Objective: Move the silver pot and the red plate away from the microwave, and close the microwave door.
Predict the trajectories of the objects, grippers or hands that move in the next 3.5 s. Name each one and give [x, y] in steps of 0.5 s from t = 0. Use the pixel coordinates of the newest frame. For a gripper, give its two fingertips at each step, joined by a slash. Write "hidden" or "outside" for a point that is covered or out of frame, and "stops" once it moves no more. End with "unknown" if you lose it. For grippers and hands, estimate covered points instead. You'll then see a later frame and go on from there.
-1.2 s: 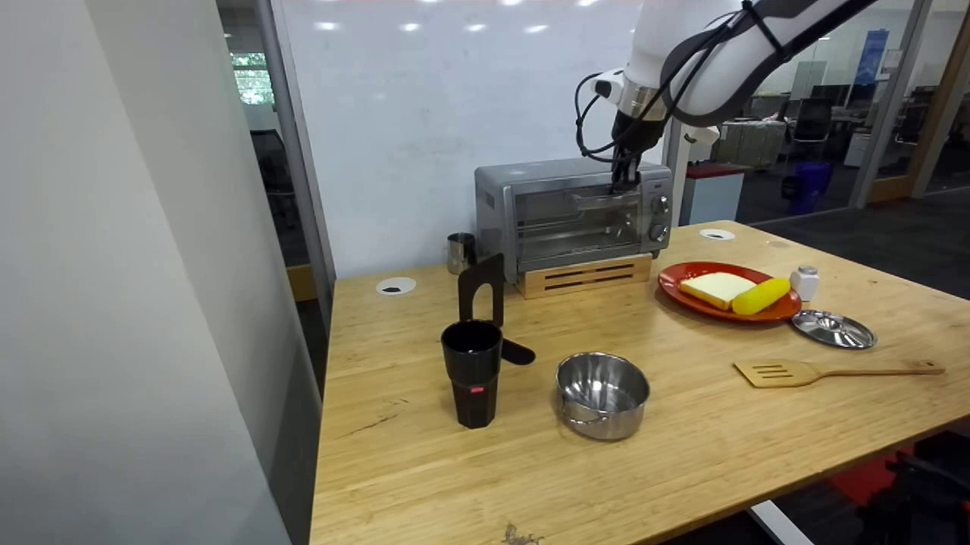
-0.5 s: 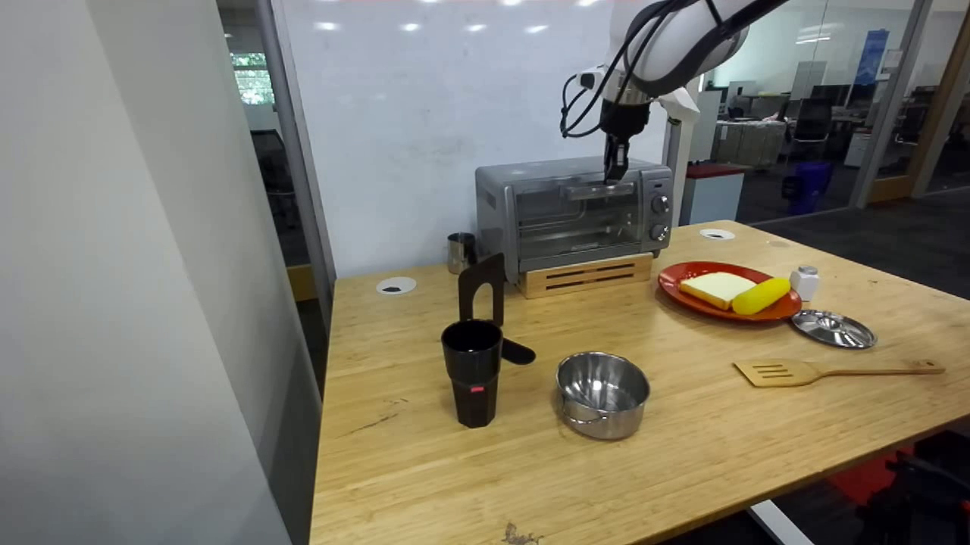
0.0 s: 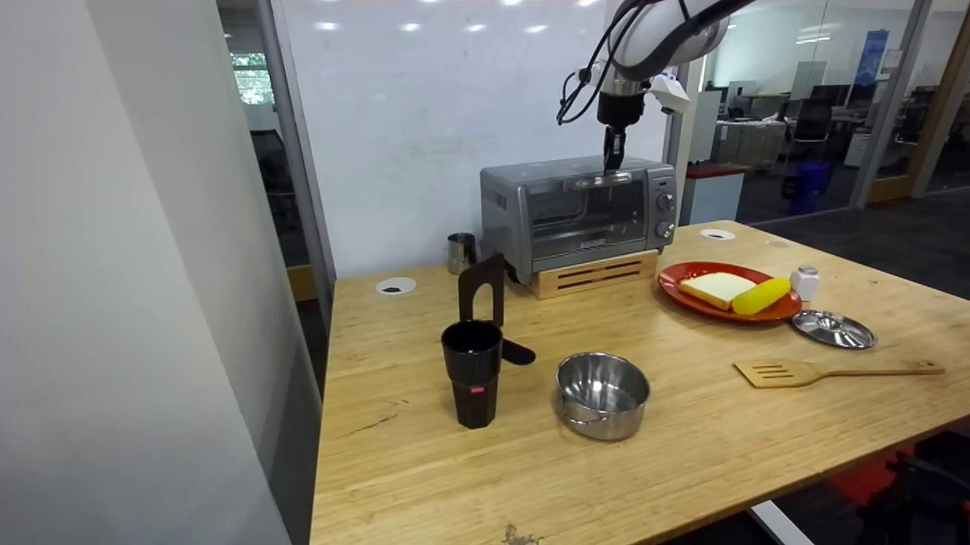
gripper: [608, 183]/[608, 183] [609, 180]/[609, 180] [601, 160]/[601, 160] [581, 122]/[581, 122] [588, 143]/[588, 145] [646, 198]/[637, 216] [754, 224]/[736, 260] [842, 178]/[819, 215]

